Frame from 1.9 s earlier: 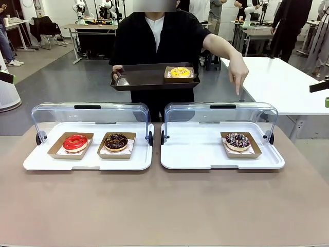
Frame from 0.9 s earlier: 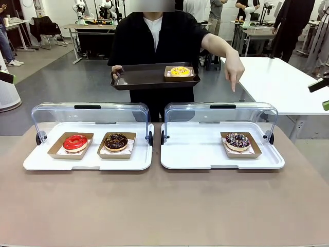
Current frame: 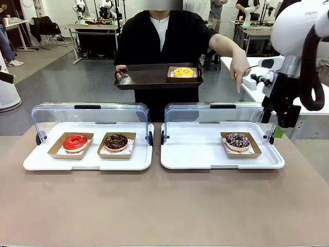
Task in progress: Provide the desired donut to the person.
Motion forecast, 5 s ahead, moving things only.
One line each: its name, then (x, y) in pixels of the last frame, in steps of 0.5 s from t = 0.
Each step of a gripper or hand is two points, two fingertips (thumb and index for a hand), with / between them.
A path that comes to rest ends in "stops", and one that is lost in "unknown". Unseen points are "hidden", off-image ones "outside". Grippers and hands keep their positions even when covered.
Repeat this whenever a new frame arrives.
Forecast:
robot's right gripper: (265, 123)/(277, 137) (257, 132)/(267, 145) (257, 132)/(266, 145) (258, 132)/(267, 146) (259, 138)/(266, 154) (255, 143)/(260, 157) (251, 143)/(255, 156) (252, 145)/(256, 159) (251, 147)/(254, 160) (252, 145)/(256, 160) (253, 146)/(257, 160)

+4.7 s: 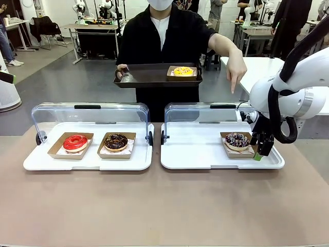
chocolate sprinkle donut in paper box: (240, 145) (240, 145) (240, 145) (239, 144) (243, 144) (248, 148) (260, 136) (269, 93) (262, 86) (260, 80) (260, 81)
dark serving tray: (158, 76) (158, 76) (157, 76) (157, 76) (157, 77) (161, 78) (162, 78) (162, 77) (162, 80) (162, 85) (162, 93)
yellow donut in paper box: (182, 74) (182, 74) (181, 74) (182, 74) (182, 75) (185, 77) (186, 76) (186, 75) (188, 78) (190, 83) (192, 91)
hand on the left: (126, 66)/(120, 77) (126, 66)/(120, 77) (126, 67)/(120, 77) (126, 67)/(120, 77) (126, 67)/(120, 78) (128, 67)/(122, 78) (129, 67)/(123, 77) (130, 68)/(123, 77) (127, 72)/(121, 81) (125, 77)/(117, 86) (122, 83)/(114, 93)
hand on the right: (228, 80)/(232, 93) (228, 80)/(232, 93) (228, 80)/(232, 93) (228, 77)/(233, 89) (215, 68)/(222, 69) (199, 68)/(203, 78) (196, 69)/(202, 78) (196, 69)/(202, 77) (198, 70)/(205, 79) (202, 74)/(209, 84) (204, 80)/(213, 91)
robot's right gripper: (252, 145)/(256, 160) (253, 146)/(257, 160) (253, 152)/(255, 159) (254, 156)/(254, 156) (254, 156)/(254, 156) (262, 154)/(262, 154) (282, 141)/(282, 142) (293, 98)/(293, 99) (277, 86)/(277, 86) (280, 82)/(281, 82) (280, 83)/(280, 83)

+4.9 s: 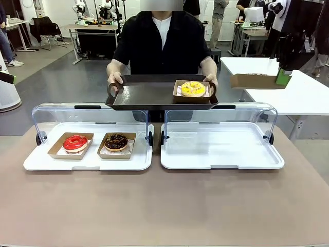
chocolate sprinkle donut in paper box: (260, 81) (260, 81) (244, 71) (227, 62) (192, 58) (156, 58) (145, 65) (148, 77) (151, 85) stops
robot's right gripper: (280, 83)/(280, 83) (280, 83)/(280, 83) (280, 83)/(280, 83) (261, 75)/(261, 75) (210, 55)/(210, 55) (162, 61)/(162, 61) (156, 71)/(156, 72) (158, 82)/(158, 82) (162, 92)/(162, 92) (162, 91)/(162, 96) (161, 86)/(162, 97)

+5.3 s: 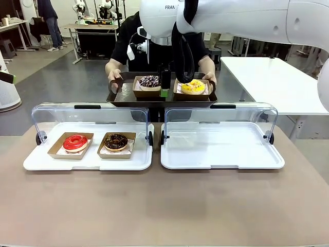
chocolate sprinkle donut in paper box: (150, 86) (149, 86) (147, 88) (157, 82) (170, 76) (200, 72) (228, 70) (252, 73) (275, 78) (283, 84) (286, 88)
dark serving tray: (161, 90) (160, 90) (158, 92) (168, 86) (181, 79) (208, 74) (233, 71) (254, 74) (274, 78) (281, 83) (284, 87)
yellow donut in paper box: (192, 89) (190, 89) (188, 91) (196, 84) (207, 77) (228, 70) (245, 66) (256, 67) (269, 71) (275, 76) (277, 79)
hand on the left: (119, 77)/(115, 89) (117, 78)/(113, 89) (114, 79)/(111, 91) (123, 76)/(121, 86) (135, 72)/(134, 81) (172, 75)/(172, 81) (209, 77)/(209, 81) (243, 81)/(241, 86) (276, 88)/(271, 93) (287, 95)/(283, 100) (291, 99)/(287, 105)
hand on the right: (203, 78)/(212, 87) (201, 77)/(210, 87) (199, 79)/(208, 89) (203, 75)/(210, 82) (209, 69)/(214, 74) (220, 64)/(224, 67) (225, 61)/(229, 63) (234, 64)/(237, 65) (250, 68)/(252, 68) (256, 73)/(260, 72) (259, 77)/(264, 75)
robot's right gripper: (162, 83)/(164, 96) (182, 67)/(188, 77) (232, 56)/(243, 71) (262, 66)/(273, 83) (260, 72)/(270, 88) (262, 69)/(272, 86) (261, 69)/(272, 86) (291, 52)/(303, 62) outside outside outside

